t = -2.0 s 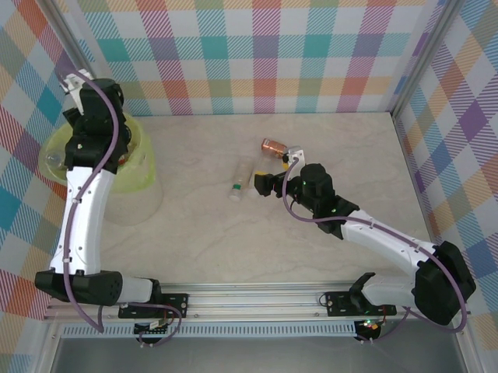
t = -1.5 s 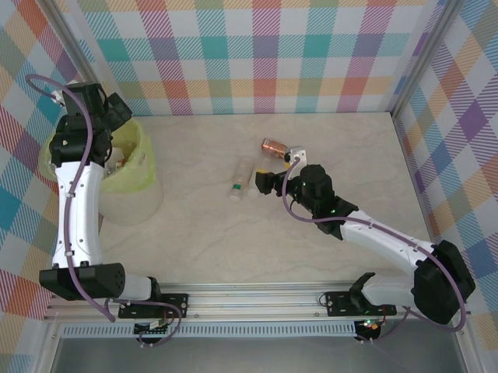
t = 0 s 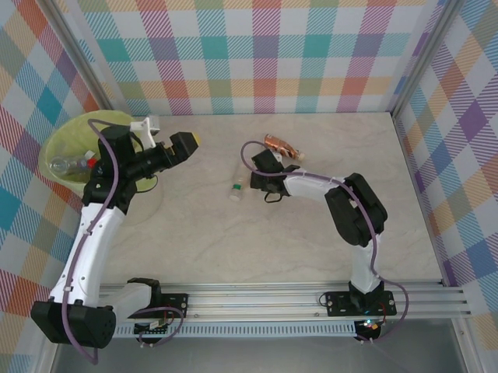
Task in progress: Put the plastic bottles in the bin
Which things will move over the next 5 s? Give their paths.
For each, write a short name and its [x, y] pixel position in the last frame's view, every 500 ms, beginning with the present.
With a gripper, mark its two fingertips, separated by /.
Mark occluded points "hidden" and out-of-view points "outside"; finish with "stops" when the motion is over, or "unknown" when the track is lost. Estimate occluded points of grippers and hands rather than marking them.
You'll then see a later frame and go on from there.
clear bottle with white label: [258, 174] [249, 172] [240, 171] [229, 170] [225, 168] [206, 154] [153, 141] [110, 151] [96, 157] [96, 159] [93, 164]
brown coffee bottle: [283, 148] [281, 154] [278, 160] stops
robot's left gripper: [182, 149]/[198, 139] [202, 155]/[221, 146] [227, 159]/[248, 151] [222, 152]/[245, 145] [226, 150]/[242, 146] [197, 124]/[216, 121] [133, 95]/[158, 91] [48, 112]/[74, 102] [58, 131]/[82, 119] [60, 136]/[92, 118] [125, 129]/[154, 113]
robot's right gripper: [257, 180]/[271, 182] [258, 177]/[269, 176] [241, 177]/[249, 173] [236, 182]/[243, 176] [234, 182]/[246, 172] [253, 171]/[274, 161] [269, 164]/[295, 161] [269, 165]/[295, 163] [263, 161]/[289, 160] [265, 162]/[291, 161] [267, 159]/[292, 151]

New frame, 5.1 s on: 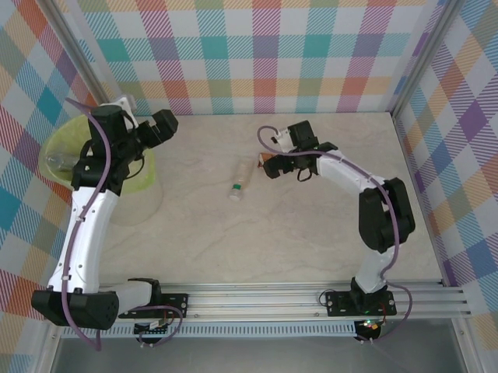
brown coffee bottle: [279, 162] [279, 162] [277, 166] [268, 165] [256, 161] [246, 154] [238, 153] [226, 152] [189, 146] [151, 141] [118, 136]
robot's left gripper: [144, 130]/[171, 117] [160, 147]/[181, 135] [177, 144]/[195, 133] [193, 147]/[212, 137] [229, 156]/[246, 149] [240, 151]/[256, 147] [245, 148]/[254, 147] [224, 141]/[236, 140] [178, 132]/[195, 129] [116, 110]/[137, 104] [104, 121]/[122, 113]
robot's right gripper: [269, 167]/[291, 155] [282, 169]/[293, 151] [286, 177]/[289, 167] [286, 173]/[289, 167] [261, 181]/[264, 177] [249, 176]/[252, 171] [246, 176]/[249, 171] [251, 167]/[265, 152] [281, 154]/[308, 149] [287, 155]/[316, 152] [289, 155]/[317, 151]

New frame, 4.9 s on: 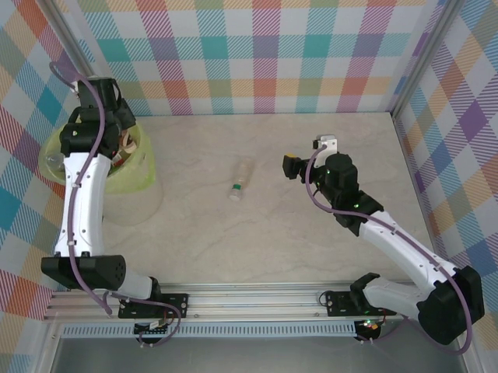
clear bottle with green band: [241, 178] [241, 178] [241, 178] [241, 178] [241, 178] [240, 175] [139, 152] [110, 156] stops
robot's left gripper: [101, 118]/[120, 110] [108, 130]/[139, 117] [148, 116]/[180, 107] [216, 154]/[243, 155] [232, 174]/[256, 178] [234, 171]/[248, 174] [137, 107]/[159, 110] [115, 126]/[133, 136] [97, 125]/[124, 144] [95, 109]/[128, 128] [104, 77]/[143, 85]
robot's right gripper: [288, 155]/[317, 151] [289, 156]/[318, 152] [291, 156]/[320, 153] [294, 158]/[323, 158] [293, 161]/[321, 160] [293, 162]/[321, 161] [288, 158]/[316, 156] [281, 150]/[309, 148] [281, 150]/[309, 148] [282, 149]/[310, 147] [286, 153]/[315, 152]

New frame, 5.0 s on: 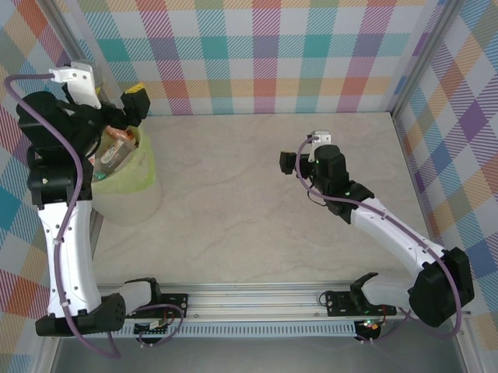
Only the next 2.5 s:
clear bottle with white label: [89, 166] [89, 166] [89, 166] [84, 166] [78, 166] [75, 166]
brown coffee bottle: [117, 129] [117, 129] [117, 129] [113, 129] [108, 129] [105, 129]
clear bottle with green band: [113, 158] [112, 159] [112, 159] [109, 159] [104, 158] [102, 157]
bin with yellow-green liner: [103, 166] [103, 166] [103, 166] [98, 165] [92, 164] [89, 164]
robot's left gripper: [104, 77]/[143, 85] [188, 117]/[218, 122] [168, 181]/[196, 184] [169, 185]/[195, 187] [158, 186]/[184, 184] [157, 186]/[183, 183]
robot's right gripper: [286, 153]/[315, 151] [302, 155]/[333, 155] [337, 177]/[366, 181] [328, 185]/[354, 184] [323, 195]/[348, 192] [328, 175]/[354, 174]

